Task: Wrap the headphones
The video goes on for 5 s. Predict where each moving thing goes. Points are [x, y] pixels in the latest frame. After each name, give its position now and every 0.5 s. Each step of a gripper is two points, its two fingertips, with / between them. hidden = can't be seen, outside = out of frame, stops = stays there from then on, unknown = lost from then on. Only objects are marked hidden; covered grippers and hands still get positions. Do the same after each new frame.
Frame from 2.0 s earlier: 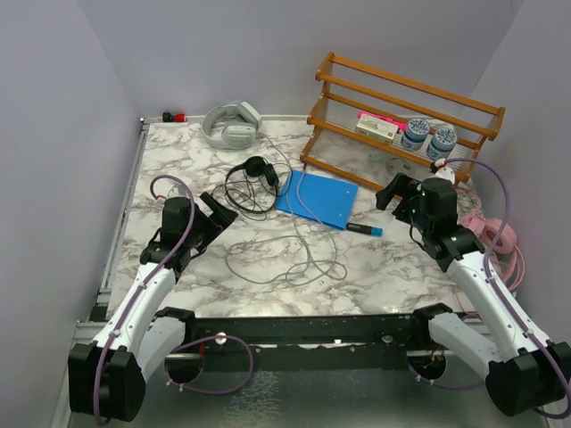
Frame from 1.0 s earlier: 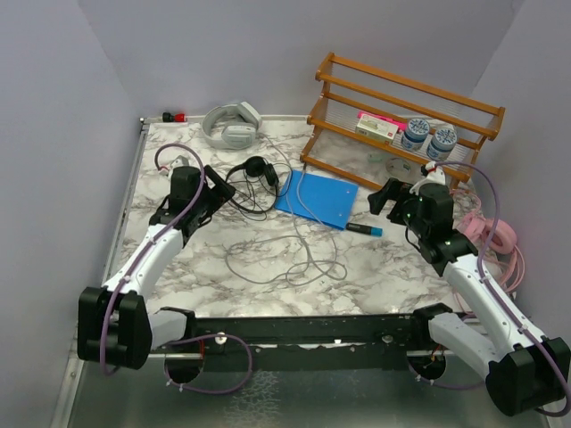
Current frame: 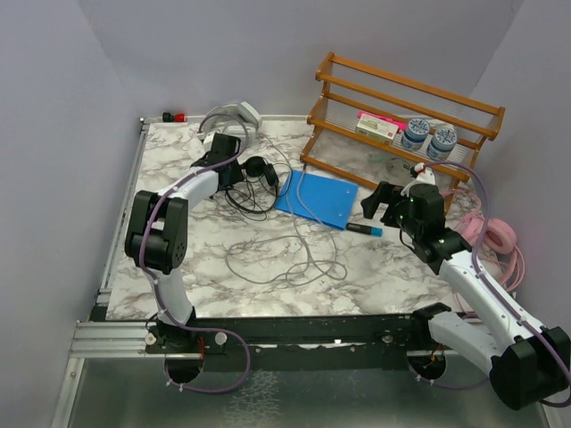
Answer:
black wired headphones: [252, 185] [254, 159] [270, 150] [299, 192] [308, 221] [308, 229] [305, 225] [302, 221] [300, 214] [289, 199] [268, 174]
robot's left gripper: [219, 183]/[234, 178] [226, 168]/[227, 168] [236, 139]/[237, 139] [270, 184]/[270, 184] [287, 201]/[288, 202] [289, 208]/[289, 208] [260, 184]/[290, 205] [247, 219]/[279, 222] [264, 220]/[274, 220] [247, 202]/[247, 202] [225, 180]/[226, 180]
robot's right gripper: [364, 202]/[391, 208] [362, 199]/[389, 205] [349, 187]/[374, 185] [336, 194]/[351, 180] [306, 209]/[322, 186] [307, 212]/[314, 200] [315, 204]/[320, 200] [312, 201]/[318, 198] [310, 198]/[316, 195] [308, 201]/[332, 188] [296, 235]/[306, 217]

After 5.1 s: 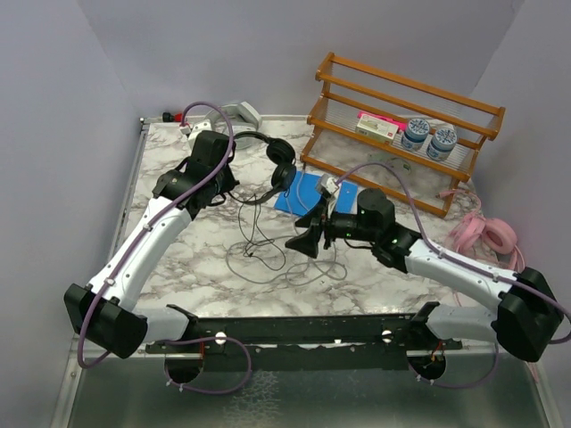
black wired headphones: [262, 167] [264, 167] [264, 168] [255, 172] [248, 175] [253, 180] [262, 185] [263, 176] [266, 168] [276, 161] [282, 152]
robot's left gripper: [227, 179]/[228, 179] [230, 180]/[231, 179] [230, 181]/[230, 181] [225, 200]/[226, 200] [215, 190]/[215, 189] [218, 193]/[219, 193] [231, 198]/[232, 198] [231, 181]/[232, 180] [231, 179]/[232, 178] [248, 170]/[249, 170] [258, 162]/[258, 162]
robot's right gripper: [286, 244]/[294, 224] [257, 256]/[262, 234] [249, 243]/[249, 243] [257, 198]/[258, 197] [262, 254]/[262, 254] [268, 176]/[268, 176] [243, 158]/[245, 157] [253, 178]/[276, 162] [302, 221]/[323, 197] [284, 250]/[294, 225] [259, 238]/[268, 215]

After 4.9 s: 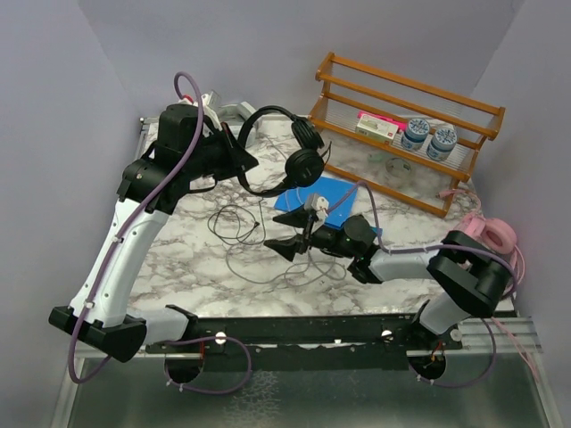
black wired headphones: [282, 152] [284, 152] [282, 149] [281, 148] [281, 140] [277, 146] [273, 153] [268, 159] [252, 162] [254, 166] [259, 164]
robot's left gripper: [256, 162]/[257, 161] [260, 163]/[261, 163] [259, 161]/[259, 160] [257, 159]/[257, 159] [252, 149]/[253, 149] [218, 140]/[219, 140] [198, 139]/[199, 139] [243, 167]/[244, 167] [217, 169]/[218, 169] [224, 179]/[225, 179] [228, 177]/[229, 177]
robot's right gripper: [264, 242]/[272, 219] [253, 218]/[253, 218] [299, 194]/[299, 194] [292, 204]/[293, 204] [306, 220]/[306, 220] [283, 242]/[284, 241] [300, 220]/[300, 220] [315, 179]/[316, 179] [338, 168]/[339, 168] [334, 150]/[335, 149] [326, 177]/[327, 177]

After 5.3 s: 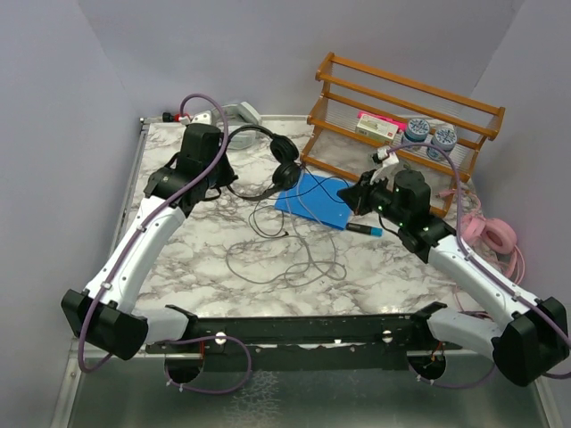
black wired headphones: [262, 162] [266, 172] [264, 176] [261, 179] [261, 192] [268, 207] [284, 222] [290, 223] [282, 202] [240, 182] [228, 173]
robot's left gripper: [231, 171]/[232, 171] [234, 178]/[235, 178] [239, 183]/[240, 182] [226, 179]/[227, 179] [219, 191]/[220, 191] [235, 198]/[236, 198] [264, 213]/[264, 214] [278, 211]/[279, 211] [254, 195]/[255, 195] [205, 187]/[206, 187] [193, 181]/[194, 181]
robot's right gripper: [340, 191]/[340, 191] [356, 170]/[357, 170] [367, 167]/[367, 167] [382, 162]/[383, 162] [387, 136]/[388, 136] [374, 111]/[374, 111] [362, 104]/[363, 104] [349, 144]/[350, 144] [372, 154]/[372, 154] [426, 163]/[427, 164] [380, 150]/[410, 157]

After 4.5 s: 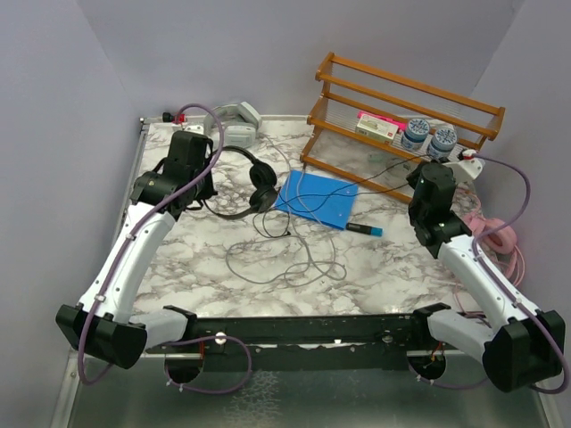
black wired headphones: [240, 182] [227, 173] [239, 167] [250, 163] [256, 172] [259, 183] [279, 200] [300, 217] [315, 211] [311, 163] [284, 149]
robot's left gripper: [205, 187]/[206, 187] [193, 182]/[194, 181] [201, 168]/[202, 167] [223, 169]/[224, 168] [233, 168]/[234, 168] [238, 187]/[239, 187] [255, 197]/[256, 197] [287, 237]/[287, 237] [299, 220]/[300, 220] [293, 176]/[294, 176] [266, 159]/[267, 158]
robot's right gripper: [426, 163]/[427, 163] [381, 150]/[410, 157] [350, 179]/[370, 182] [311, 211]/[327, 199] [319, 206]/[319, 206] [376, 150]/[377, 150] [360, 144]/[360, 144] [362, 92]/[362, 92] [344, 163]/[344, 163] [303, 202]/[303, 202] [286, 225]/[286, 224]

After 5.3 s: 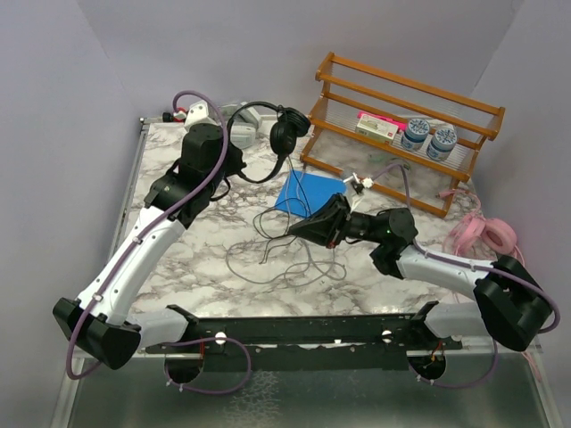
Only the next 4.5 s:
black wired headphones: [268, 141] [255, 150] [257, 147] [260, 164] [265, 182] [276, 197] [284, 207] [290, 210] [299, 200] [308, 190]
robot's left gripper: [238, 151]/[239, 151] [221, 159]/[222, 159] [226, 158]/[227, 158] [228, 171]/[229, 170] [225, 178]/[226, 178] [243, 189]/[244, 189] [255, 199]/[256, 199] [268, 203]/[269, 203] [281, 186]/[282, 187] [283, 188]/[284, 188]
robot's right gripper: [289, 229]/[289, 229] [274, 210]/[274, 209] [268, 233]/[269, 232] [269, 187]/[270, 186] [284, 175]/[285, 173] [286, 174]/[287, 172] [312, 174]/[314, 172] [329, 170]/[330, 169] [317, 188]/[322, 184] [311, 209]/[324, 192]

